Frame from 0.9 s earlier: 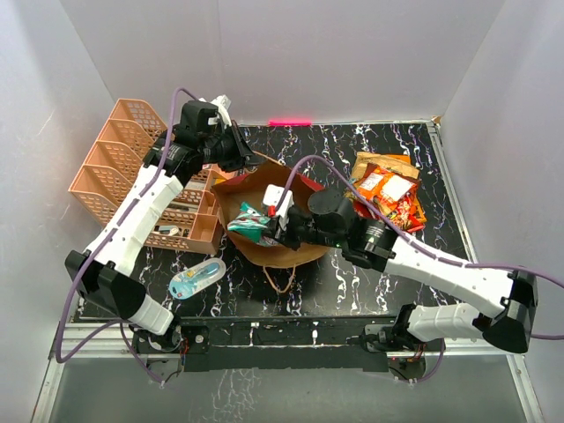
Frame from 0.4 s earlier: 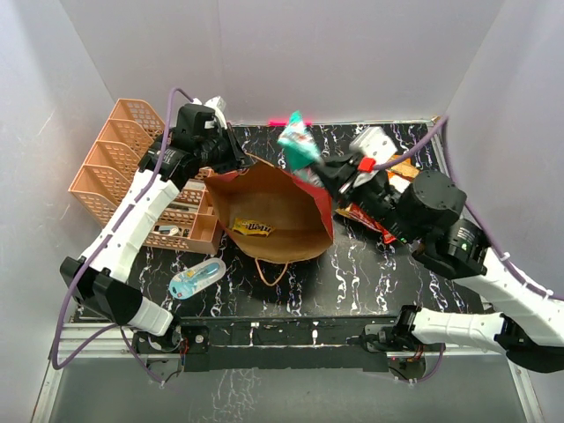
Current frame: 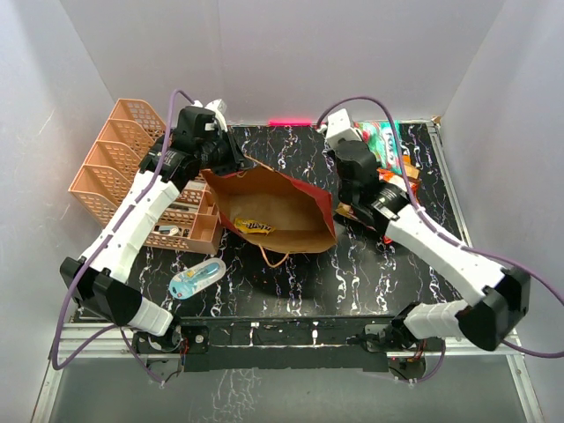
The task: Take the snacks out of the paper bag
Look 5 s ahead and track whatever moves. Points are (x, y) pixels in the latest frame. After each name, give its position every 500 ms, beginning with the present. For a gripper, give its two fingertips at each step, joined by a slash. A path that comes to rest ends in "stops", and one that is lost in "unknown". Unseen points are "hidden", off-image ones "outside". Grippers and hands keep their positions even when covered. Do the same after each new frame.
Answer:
red paper bag: (271, 210) (272, 211) (273, 211) (273, 213) (272, 220) (271, 229) (270, 238) (270, 242) (270, 245) (270, 244) (270, 239)
teal candy packet: (378, 145) (393, 175) (391, 179) (393, 182) stops
robot's left gripper: (249, 165)/(250, 165) (250, 167)/(252, 166) (251, 168)/(252, 168) (250, 170)/(252, 170) (255, 171)/(256, 171) (260, 178)/(261, 179) (263, 195)/(264, 195) (262, 201)/(263, 202) stops
robot's right gripper: (361, 146)/(365, 144) (381, 172)/(384, 170) (374, 180)/(377, 179) (376, 185)/(384, 184) (361, 186)/(386, 180) (326, 191)/(346, 169) (242, 286)/(245, 260) (256, 269)/(259, 259) (260, 250)/(264, 238) (258, 245)/(263, 228) (260, 228)/(262, 223)

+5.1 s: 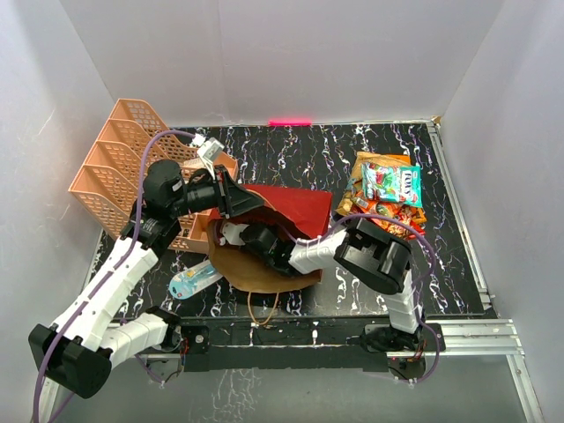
red paper bag: (270, 238) (273, 236) (274, 229) (284, 195) (267, 167) (272, 170) (264, 173) (256, 174) stops
yellow M&M's packet: hidden (244, 241) (253, 234) (295, 125) (350, 100) (362, 112) (376, 125) hidden hidden hidden (389, 182)
robot's left gripper: (264, 199)/(264, 200) (260, 180)/(261, 180) (258, 169)/(259, 169) (253, 151)/(254, 151) (217, 145)/(218, 144) (232, 148)/(233, 147) (220, 157)/(224, 153) (196, 165)/(220, 148) (181, 159)/(210, 146) (181, 149)/(214, 141) (181, 125)/(219, 128)
robot's right gripper: (260, 226)/(260, 224) (257, 234)/(257, 232) (271, 225)/(272, 222) (321, 130)/(324, 128) (378, 112)/(381, 111) (383, 121)/(385, 120) (396, 137)/(398, 136) (401, 177)/(403, 176) (397, 186)/(401, 185) (382, 186)/(406, 181) (382, 144)/(423, 141)

